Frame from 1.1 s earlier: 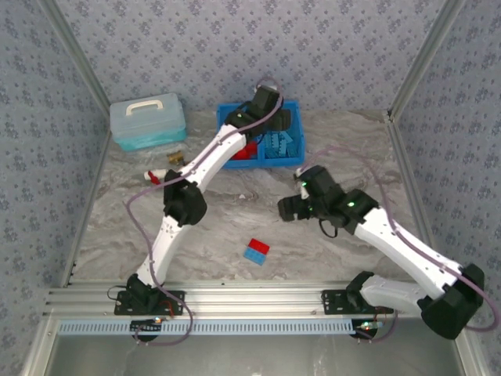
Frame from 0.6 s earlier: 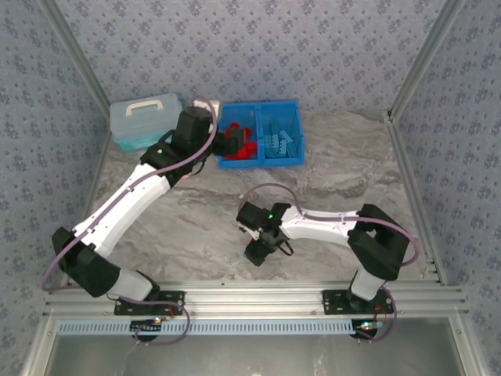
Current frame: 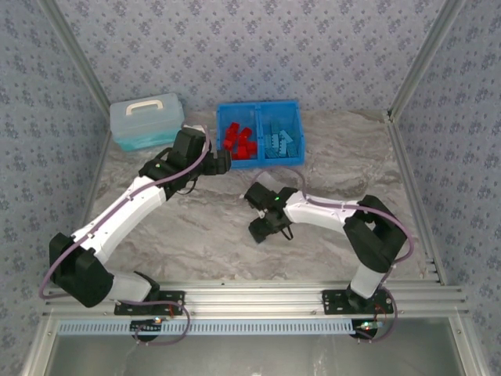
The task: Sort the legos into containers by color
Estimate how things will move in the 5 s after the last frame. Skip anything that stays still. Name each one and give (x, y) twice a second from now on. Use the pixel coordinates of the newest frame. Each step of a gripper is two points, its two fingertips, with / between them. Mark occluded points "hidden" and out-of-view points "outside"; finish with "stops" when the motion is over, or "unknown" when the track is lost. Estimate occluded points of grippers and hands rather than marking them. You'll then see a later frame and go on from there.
blue lego brick: hidden (260, 232) hidden hidden hidden (271, 144) stops
red lego brick: hidden (267, 225) hidden hidden (270, 221) (270, 221) (268, 213) (258, 176) (249, 139) (249, 132) (250, 132)
robot's left gripper: (195, 158)/(224, 157) (196, 159)/(225, 157) (195, 162)/(223, 159) (193, 165)/(221, 162) (192, 165)/(221, 164) (226, 202)/(252, 210) (254, 217)/(277, 230) (259, 217)/(273, 224) (231, 136)/(246, 138) (233, 119)/(252, 120) (194, 119)/(224, 119)
robot's right gripper: (259, 234)/(278, 223) (260, 219)/(274, 213) (256, 240)/(266, 232) (248, 235)/(255, 230) (279, 134)/(287, 134) (268, 130)/(284, 128) (289, 125)/(320, 123) (296, 144)/(327, 143) (304, 157)/(335, 158) (307, 163)/(339, 164) (325, 182)/(356, 186)

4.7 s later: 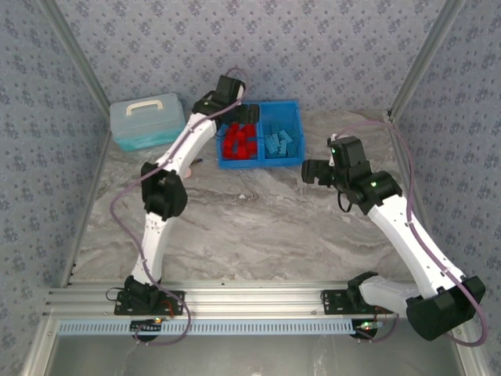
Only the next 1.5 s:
robot's left gripper: (231, 113)/(253, 113) (159, 146)/(191, 144) (125, 198)/(155, 193) (134, 190)/(161, 185)
robot's right gripper: (309, 168)/(340, 169) (330, 196)/(360, 198) (341, 178)/(368, 181) (334, 179)/(361, 180)

